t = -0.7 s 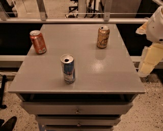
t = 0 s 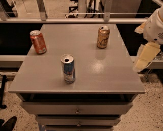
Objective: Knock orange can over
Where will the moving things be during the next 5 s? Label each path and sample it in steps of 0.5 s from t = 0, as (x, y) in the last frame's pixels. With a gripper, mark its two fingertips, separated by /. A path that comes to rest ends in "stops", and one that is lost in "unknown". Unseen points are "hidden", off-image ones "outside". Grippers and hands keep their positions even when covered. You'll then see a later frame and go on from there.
orange can: (103, 37) (103, 37) (103, 37) (102, 37) (102, 37) (97, 38) (84, 41) (78, 47) (78, 50) (78, 51) (78, 51)
robot gripper: (136, 70)/(136, 30) (124, 62)/(129, 30) (113, 55)/(123, 30) (106, 52)/(114, 30) (99, 49)/(106, 30) (92, 47)/(99, 29) (87, 47)/(95, 28) (82, 46)/(88, 24) (86, 47)/(91, 23) (94, 46)/(98, 22) (103, 43)/(108, 19)

